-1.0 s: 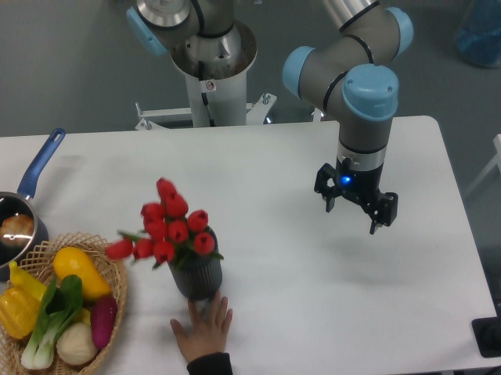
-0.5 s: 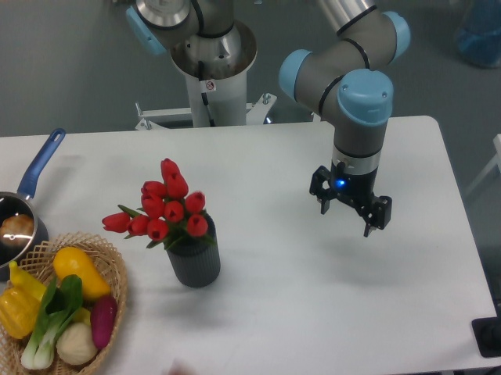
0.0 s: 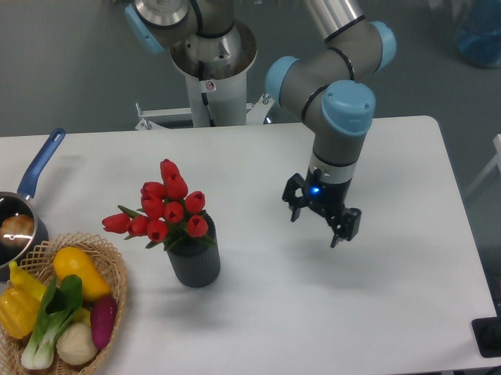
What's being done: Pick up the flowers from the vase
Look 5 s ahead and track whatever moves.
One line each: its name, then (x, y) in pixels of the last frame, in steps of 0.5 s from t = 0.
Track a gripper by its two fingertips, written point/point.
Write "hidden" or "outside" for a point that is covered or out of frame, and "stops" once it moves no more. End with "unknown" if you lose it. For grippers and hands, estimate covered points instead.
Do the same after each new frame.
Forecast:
red tulip bouquet: (165, 213) (165, 213) (164, 213) (164, 213) (165, 218) (166, 221) (165, 219) (170, 208) (193, 195) (220, 181) (248, 167)
gripper: (336, 241)/(299, 218) (289, 253)/(256, 226) (249, 233)/(216, 203) (210, 239)/(179, 204) (204, 244)/(174, 208) (189, 233)/(184, 228) (187, 227)/(187, 227) (188, 218)/(188, 218) (192, 209)/(192, 209) (200, 196)/(200, 196) (225, 185)/(225, 185)

